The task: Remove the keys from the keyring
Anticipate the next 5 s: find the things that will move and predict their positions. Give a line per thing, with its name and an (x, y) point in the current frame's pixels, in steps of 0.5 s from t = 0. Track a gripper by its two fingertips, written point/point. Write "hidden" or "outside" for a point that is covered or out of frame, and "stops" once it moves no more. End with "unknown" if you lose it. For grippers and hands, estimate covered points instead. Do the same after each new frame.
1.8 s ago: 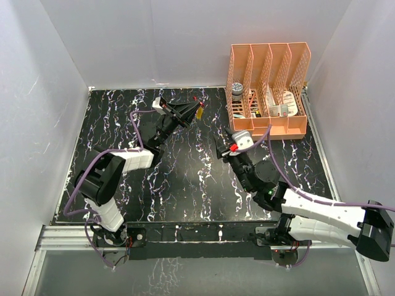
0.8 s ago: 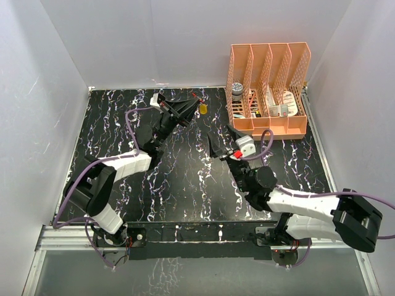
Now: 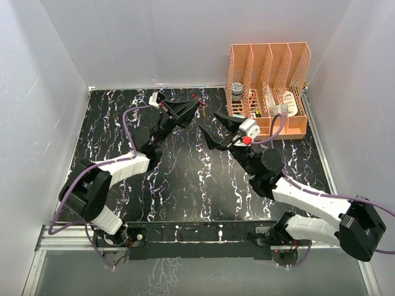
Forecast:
red carabiner keyring: (198, 99) (200, 101) (201, 102) (202, 103) (202, 103) (197, 102) (189, 100) (179, 100) (168, 116) (158, 132) (159, 138)
key with yellow head: (204, 112) (203, 114) (204, 113) (206, 112) (207, 112) (207, 109) (206, 103) (206, 98) (206, 112) (205, 128) (204, 144)
robot's left gripper: (199, 101)/(199, 101) (200, 102)/(200, 102) (202, 104)/(202, 104) (203, 104)/(203, 104) (203, 105)/(203, 105) (201, 105)/(201, 105) (192, 105)/(192, 105) (180, 102)/(180, 102) (161, 126)/(161, 126) (159, 136)/(159, 136) (161, 141)/(161, 141)
robot's right gripper: (201, 124)/(213, 114) (199, 121)/(208, 114) (202, 115)/(207, 111) (205, 111)/(205, 111) (203, 107)/(203, 107) (206, 101)/(206, 101) (206, 107)/(206, 107) (206, 99)/(206, 99) (209, 114)/(209, 114) (204, 128)/(204, 128) (203, 143)/(203, 143)

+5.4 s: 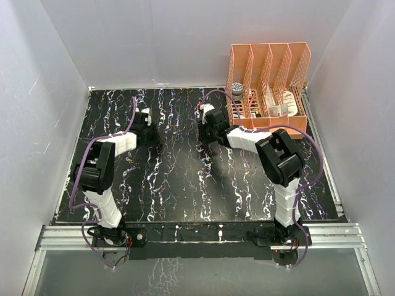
red carabiner keyring: (158, 142) (155, 144) (155, 138) (158, 137) (166, 139) (175, 135) (180, 129) stops
robot's left gripper: (159, 142)/(161, 141) (155, 142)/(160, 140) (143, 129)/(159, 126) (156, 140)/(156, 140) (164, 142)/(165, 141) (174, 135)/(174, 135) (178, 129)/(178, 129) (177, 130)/(177, 130) (177, 128)/(177, 128) stops
robot's right gripper: (199, 138)/(201, 138) (198, 138)/(205, 136) (200, 112)/(211, 109) (202, 111)/(213, 108) (199, 116)/(210, 113) (190, 126)/(196, 125) (185, 125)/(191, 123) (176, 127)/(180, 125) (176, 124)/(181, 122) (179, 118)/(184, 115) (178, 120)/(180, 119)

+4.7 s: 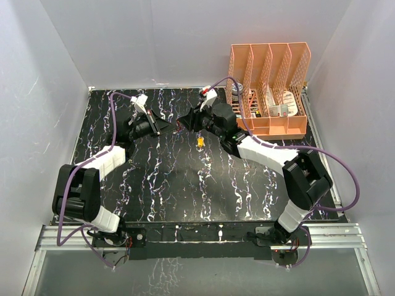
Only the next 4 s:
red carabiner keyring: (179, 126) (178, 127) (179, 127) (179, 129) (174, 136) (169, 147) (165, 152) stops
robot's left gripper: (177, 126)/(177, 126) (177, 126)/(177, 126) (175, 127)/(176, 127) (168, 123)/(170, 122) (152, 128)/(155, 127) (146, 129)/(151, 127) (145, 130)/(151, 128) (142, 127)/(151, 124) (139, 128)/(150, 124)
robot's right gripper: (179, 118)/(183, 116) (176, 122)/(178, 121) (175, 122)/(176, 122) (177, 123)/(177, 123) (170, 137)/(171, 137) (164, 149)/(164, 149) (162, 145)/(167, 143) (175, 126)/(181, 124) (214, 104)/(229, 102)

